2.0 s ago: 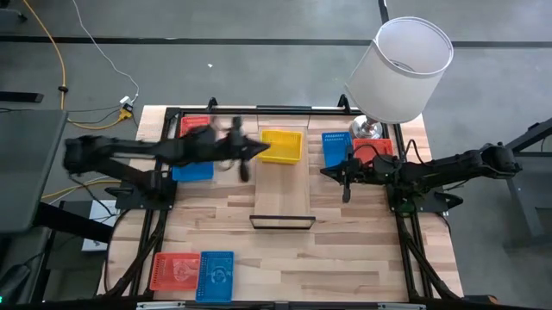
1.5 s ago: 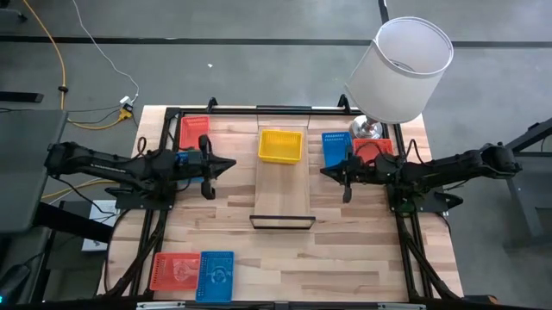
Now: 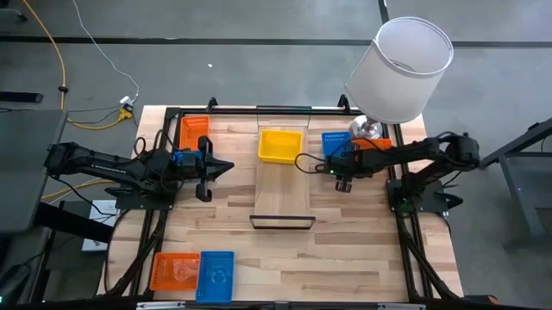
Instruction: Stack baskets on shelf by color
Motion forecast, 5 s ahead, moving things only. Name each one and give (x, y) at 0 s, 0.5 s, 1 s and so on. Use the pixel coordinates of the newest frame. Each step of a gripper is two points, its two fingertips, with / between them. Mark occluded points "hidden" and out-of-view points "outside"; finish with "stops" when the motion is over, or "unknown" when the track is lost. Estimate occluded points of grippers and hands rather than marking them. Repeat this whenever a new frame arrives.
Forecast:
blue plastic basket: (337, 150) (334, 146) (300, 158) (281, 172) (276, 180) (273, 182) stops
robot's left gripper: (234, 165)/(234, 165) (234, 165)/(234, 165) (234, 165)/(234, 165) (234, 165)/(234, 165) (235, 166)/(235, 166) (236, 168)/(236, 168) (236, 168)/(236, 168) (237, 168)/(237, 168) (237, 186)/(237, 186) (240, 190)/(240, 190) (246, 181)/(246, 181)
robot's right gripper: (339, 170)/(341, 162) (333, 166)/(333, 166) (306, 184)/(306, 184) (302, 186)/(302, 186) (299, 191)/(299, 191) (293, 193)/(293, 193) (292, 194)/(289, 191) (300, 184)/(298, 180) (322, 180)/(322, 180) (315, 183)/(315, 183) (312, 183)/(312, 183)

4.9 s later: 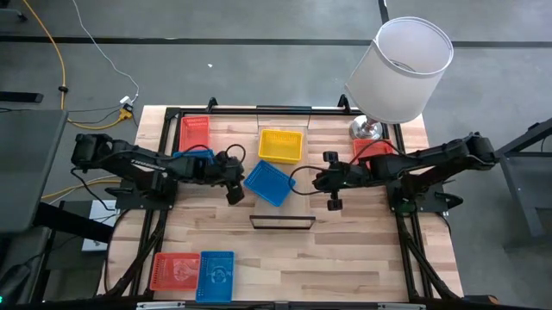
blue plastic basket: (192, 166) (192, 166) (192, 166) (192, 166) (192, 166) (192, 166) (192, 166) (192, 166) (192, 166) (205, 159) (220, 151)
red plastic basket: (194, 133) (194, 133) (194, 133) (194, 133) (194, 133) (194, 133) (194, 133) (194, 133) (194, 133) (202, 129) (213, 124)
robot's left gripper: (244, 179)/(244, 179) (251, 187)/(251, 187) (253, 192)/(253, 192) (256, 191)/(256, 191) (255, 191)/(255, 191) (251, 189)/(251, 189) (230, 165)/(230, 165) (217, 154)/(222, 158) (210, 156)/(218, 160) (214, 159)/(218, 162) (234, 153)/(234, 153)
robot's right gripper: (313, 183)/(313, 183) (315, 181)/(315, 181) (313, 184)/(313, 184) (305, 192)/(305, 192) (297, 182)/(297, 182) (299, 178)/(299, 178) (307, 171)/(307, 171) stops

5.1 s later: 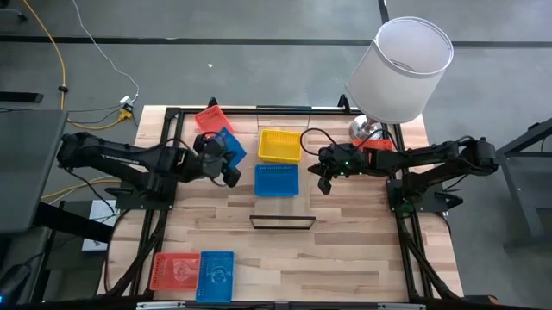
blue plastic basket: (223, 149) (248, 162) (269, 170) (274, 173) (274, 177) (275, 181) (277, 184) stops
robot's left gripper: (236, 153)/(236, 153) (253, 177)/(253, 177) (273, 203)/(273, 204) (261, 192)/(260, 192) (256, 193)/(256, 193) (257, 190)/(256, 190) (258, 189)/(255, 188) (259, 169)/(252, 170) (239, 165)/(238, 174) (219, 224)/(216, 232) (218, 248)/(215, 256)

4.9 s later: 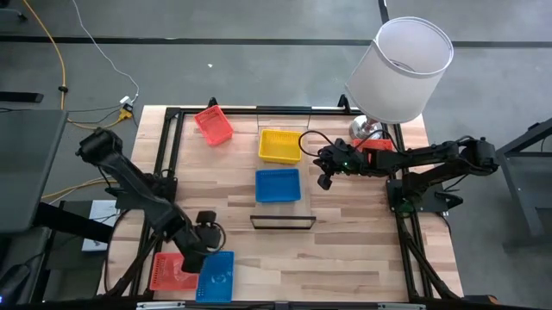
blue plastic basket: (215, 276) (215, 276) (216, 275) (230, 232) (241, 161) (260, 172) (273, 183) (273, 191) (276, 183) stops
robot's left gripper: (216, 245)/(214, 253) (219, 251)/(217, 259) (216, 251)/(216, 253) (226, 210)/(226, 210) (222, 148)/(222, 148) (245, 169)/(245, 169) (258, 179)/(258, 179) (255, 183)/(255, 184) (255, 182)/(258, 184) (251, 173)/(256, 178) (247, 170)/(247, 171)
robot's right gripper: (313, 162)/(313, 162) (314, 162)/(314, 162) (314, 162)/(314, 162) (314, 163)/(314, 163) (313, 163)/(313, 163) (313, 163)/(313, 163) (313, 163)/(313, 163) (313, 163)/(313, 163) (313, 163)/(313, 163) (313, 163)/(313, 163) (297, 159)/(297, 159)

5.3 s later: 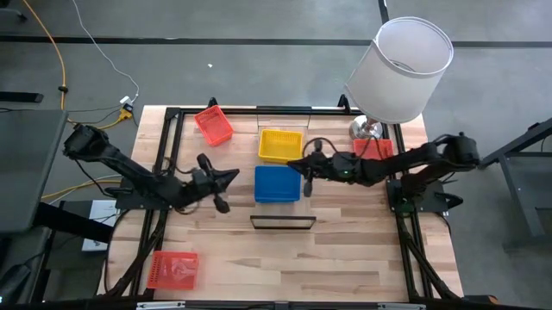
blue plastic basket: (278, 185) (278, 186) (278, 187) (278, 188) (278, 188) (278, 188) (278, 188) (277, 187) (275, 182) (273, 178) (273, 175)
blue plastic basket: (278, 185) (278, 186) (278, 187) (278, 188) (278, 188) (278, 188) (278, 188) (277, 187) (275, 182) (273, 178) (273, 175)
robot's left gripper: (239, 171)/(239, 171) (232, 170)/(232, 170) (231, 170)/(231, 170) (231, 169)/(231, 169) (231, 169)/(231, 169) (231, 167)/(231, 167) (231, 166)/(231, 167) (231, 167)/(231, 167) (230, 164)/(230, 165) (230, 161)/(230, 161) (243, 183)/(243, 183)
robot's right gripper: (287, 164)/(287, 164) (270, 162)/(270, 162) (271, 168)/(271, 168) (275, 202)/(275, 202) (290, 185)/(290, 185) (290, 197)/(290, 197) (289, 208)/(289, 208) (292, 212)/(292, 212) (285, 205)/(285, 205) (283, 193)/(283, 193) (300, 187)/(300, 187)

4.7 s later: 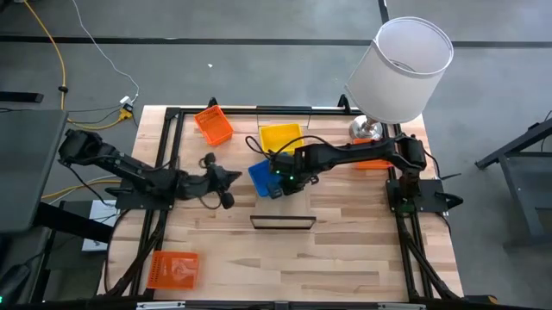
red plastic basket: (373, 153) (373, 153) (373, 153) (373, 153) (373, 153) (373, 153) (371, 156) (366, 160) (361, 164) (340, 173) (314, 183)
robot's left gripper: (242, 173)/(242, 173) (247, 184)/(247, 184) (256, 174)/(256, 174) (251, 161)/(251, 161) (242, 171)/(242, 171) (240, 171)/(240, 171) (240, 170)/(240, 170) (240, 171)/(240, 171) (240, 171)/(240, 171) (244, 187)/(244, 187) (232, 216)/(232, 216)
robot's right gripper: (285, 194)/(285, 194) (310, 178)/(310, 178) (312, 171)/(313, 170) (320, 164)/(320, 164) (352, 171)/(352, 171) (351, 154)/(351, 154) (351, 150)/(355, 149) (350, 152)/(359, 152) (349, 164)/(350, 164) (317, 195)/(317, 195) (309, 208)/(309, 208)

